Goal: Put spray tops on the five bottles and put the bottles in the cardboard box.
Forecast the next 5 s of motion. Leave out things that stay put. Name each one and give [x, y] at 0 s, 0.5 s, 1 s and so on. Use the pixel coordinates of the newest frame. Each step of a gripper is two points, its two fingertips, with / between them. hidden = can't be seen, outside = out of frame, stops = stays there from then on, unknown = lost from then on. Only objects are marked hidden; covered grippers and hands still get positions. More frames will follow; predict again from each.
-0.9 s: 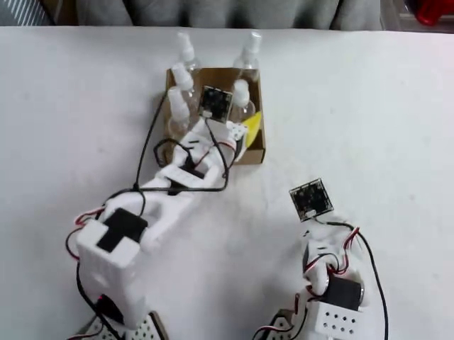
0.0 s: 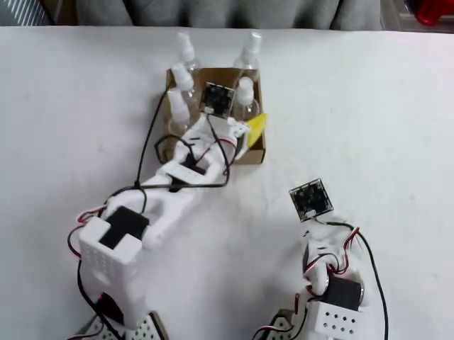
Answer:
clear spray bottle: [245, 108] [247, 112] [249, 115] stops
left gripper: [267, 113]/[234, 103] [269, 117]/[235, 104] [271, 120]/[235, 105] [273, 115]/[236, 101] [274, 109]/[233, 96] [268, 107]/[223, 92] [251, 125]/[203, 110] [217, 148]/[168, 138] [193, 168]/[149, 163] [181, 190]/[146, 187] [170, 209]/[144, 207]

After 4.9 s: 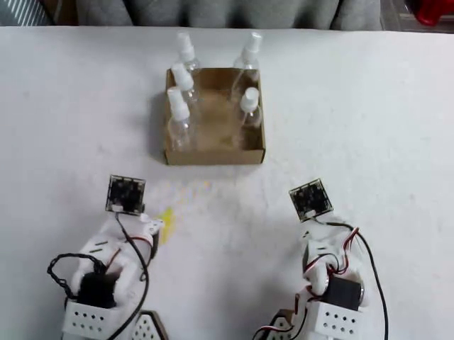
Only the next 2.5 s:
left gripper: [171, 208]/[144, 206] [164, 215]/[144, 213] [158, 223]/[144, 220] [152, 229]/[145, 225] stops
right gripper: [314, 231]/[306, 234] [302, 230]/[294, 234] [291, 230]/[283, 233] [282, 230]/[274, 234] [282, 233]/[274, 236] [282, 235]/[275, 239]

